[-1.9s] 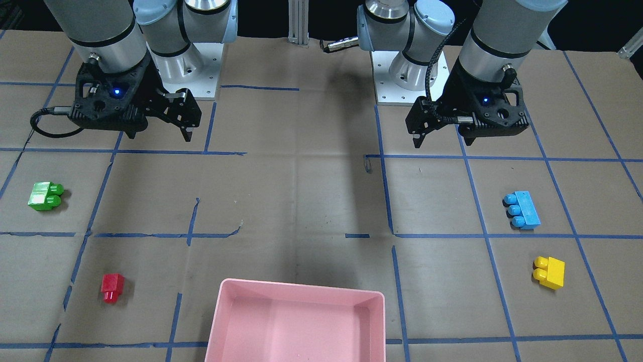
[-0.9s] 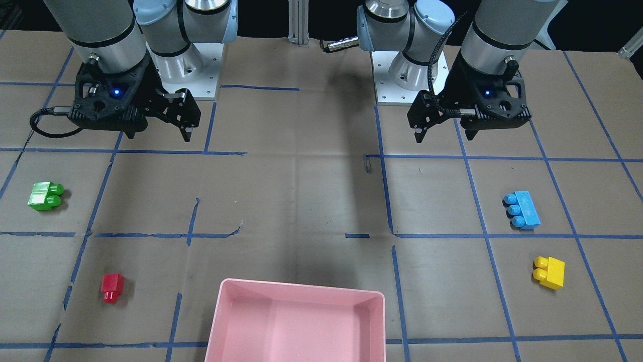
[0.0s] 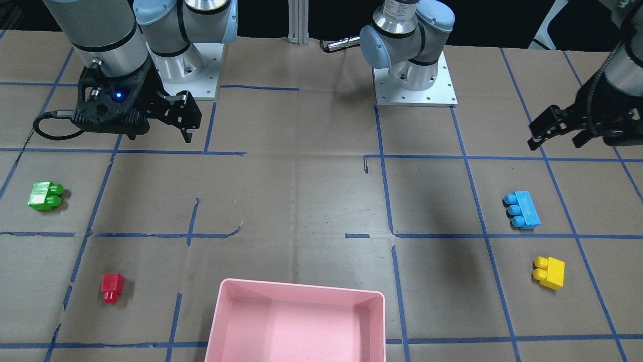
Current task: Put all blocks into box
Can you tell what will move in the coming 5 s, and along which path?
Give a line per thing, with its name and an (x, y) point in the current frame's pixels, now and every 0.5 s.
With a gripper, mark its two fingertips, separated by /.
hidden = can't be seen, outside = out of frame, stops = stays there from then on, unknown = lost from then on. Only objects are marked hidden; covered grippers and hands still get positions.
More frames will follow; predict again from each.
green block: (46, 196) (46, 196) (46, 196) (46, 196) (46, 196) (46, 196) (46, 196) (46, 196) (45, 196) (34, 194) (23, 191)
blue block: (521, 209) (521, 209) (521, 209) (521, 209) (521, 209) (521, 209) (521, 209) (523, 209) (526, 213) (536, 247) (547, 280)
robot's left gripper: (568, 146)/(527, 148) (603, 143)/(566, 144) (585, 165)/(552, 169) (565, 199)/(532, 201) (547, 213)/(517, 215) (540, 217)/(511, 219) (534, 216)/(506, 217) (528, 217)/(509, 218) (539, 217)/(519, 218) (579, 224)/(555, 224) (603, 271)/(573, 269)
robot's right gripper: (188, 141)/(138, 138) (146, 146)/(94, 148) (49, 162)/outside (27, 162)/outside (45, 175)/(8, 170) (50, 197)/(13, 192) (60, 198)/(24, 196) (63, 197)/(27, 196) (65, 196)/(31, 196) (63, 194)/(30, 192) (53, 190)/(27, 189)

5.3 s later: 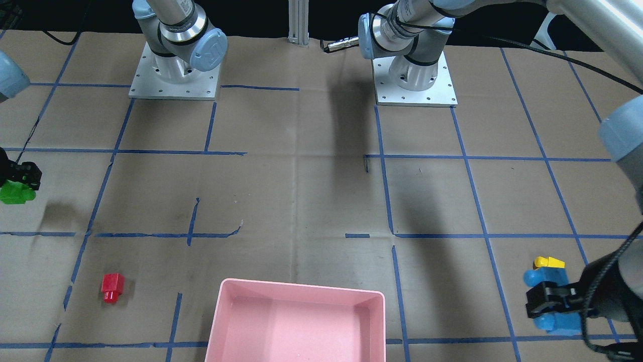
green block: (16, 190) hidden hidden hidden (78, 326) (170, 332) (262, 338) (279, 343) (284, 348) (288, 352) (288, 352)
blue block: (553, 300) (440, 317) (379, 333) (349, 348) (327, 358) (332, 355) (338, 352) stops
robot's left gripper: (568, 310)/(533, 307) (451, 332)/(417, 331) (359, 341)/(327, 342) (347, 354)/(312, 354) (374, 351)/(320, 355) (488, 317)/(433, 326) (597, 263)/(544, 261) outside/(601, 219) outside/(604, 227) (605, 256)/(565, 242) (581, 265)/(545, 252)
robot's right gripper: (36, 189)/(9, 188) (1, 216)/outside (11, 259)/outside (48, 297)/(9, 309) (106, 315)/(69, 326) (206, 319)/(172, 323) (299, 335)/(268, 333) (309, 348)/(276, 346) (309, 350)/(260, 346) (223, 341)/(167, 338) (144, 305)/(91, 304)

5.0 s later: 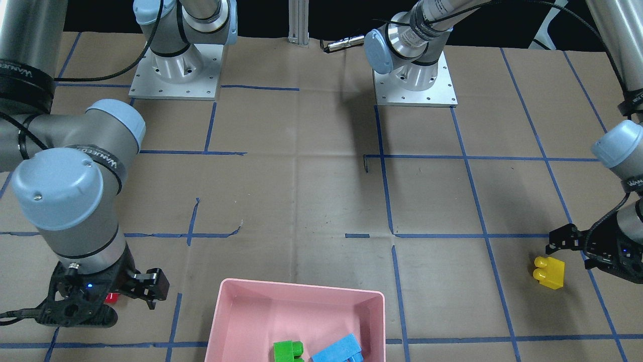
red block: (113, 288) (113, 288) (113, 288) (113, 288) (109, 287) (94, 284) (134, 297) (222, 323) (270, 337) (273, 339) (263, 337)
yellow block: (550, 271) (550, 271) (550, 272) (551, 273) (554, 276) (563, 281) (584, 288) (614, 295) (593, 312) (519, 337) (450, 339)
robot's left gripper: (583, 265)/(546, 251) (570, 280)/(534, 265) (558, 280)/(524, 266) (559, 274)/(528, 261) (560, 274)/(539, 266) (559, 275)/(553, 273) (564, 277)/(561, 276) (608, 286)/(605, 285) (608, 301)/(604, 300) (498, 326)/(494, 326) (408, 330)/(404, 331)
robot's right gripper: (149, 305)/(96, 304) (122, 300)/(76, 308) (128, 292)/(84, 303) (135, 281)/(93, 290) (125, 286)/(104, 290) (107, 289)/(90, 292) (109, 291)/(90, 296) (242, 327)/(223, 333) (311, 331)/(286, 337) (311, 326)/(263, 338) (275, 334)/(226, 342)

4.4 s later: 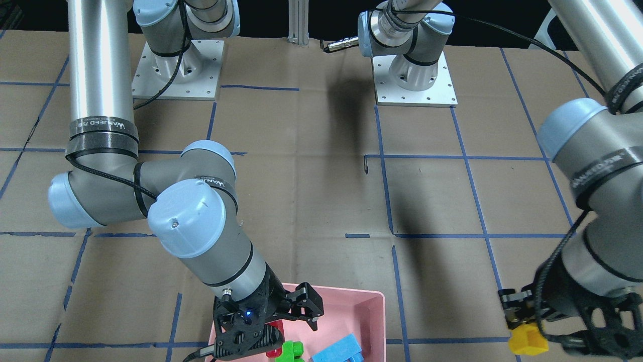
red block: (274, 339) (264, 337) (253, 335) (243, 333) stops
yellow block: (527, 337) (458, 339) (389, 341) (320, 344) (311, 334) (308, 323) (304, 312) stops
robot's left gripper: (514, 323)/(510, 323) (417, 330)/(413, 331) (341, 331)/(337, 332) (327, 336)/(307, 338) (368, 314)/(319, 318) (443, 248)/(394, 247) (459, 176)/(412, 171) (458, 153)/(411, 148) (462, 151)/(414, 147) stops
robot's right gripper: (313, 326)/(266, 338) (283, 333)/(235, 342) (179, 304)/(129, 309) (122, 229)/(64, 230) (170, 157)/(111, 160) (210, 130)/(161, 134) (206, 125)/(158, 127) stops

